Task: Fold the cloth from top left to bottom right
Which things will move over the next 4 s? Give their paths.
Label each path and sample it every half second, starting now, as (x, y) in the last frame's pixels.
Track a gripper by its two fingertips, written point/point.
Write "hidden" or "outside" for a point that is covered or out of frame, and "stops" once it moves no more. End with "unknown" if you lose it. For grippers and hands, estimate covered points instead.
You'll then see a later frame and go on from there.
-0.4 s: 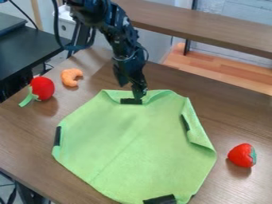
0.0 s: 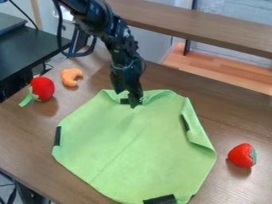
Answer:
green cloth: (134, 146) (134, 146) (134, 146) (134, 146) (136, 147) (137, 149) (139, 150) (141, 154) (144, 159)
black robot gripper: (118, 93)/(133, 107) (120, 94)/(134, 108) (123, 95)/(134, 108) (125, 96)/(135, 108) (132, 100)/(140, 109) (140, 106)/(147, 111) (148, 111)/(153, 112) (156, 130)/(169, 133) (164, 149)/(185, 154)

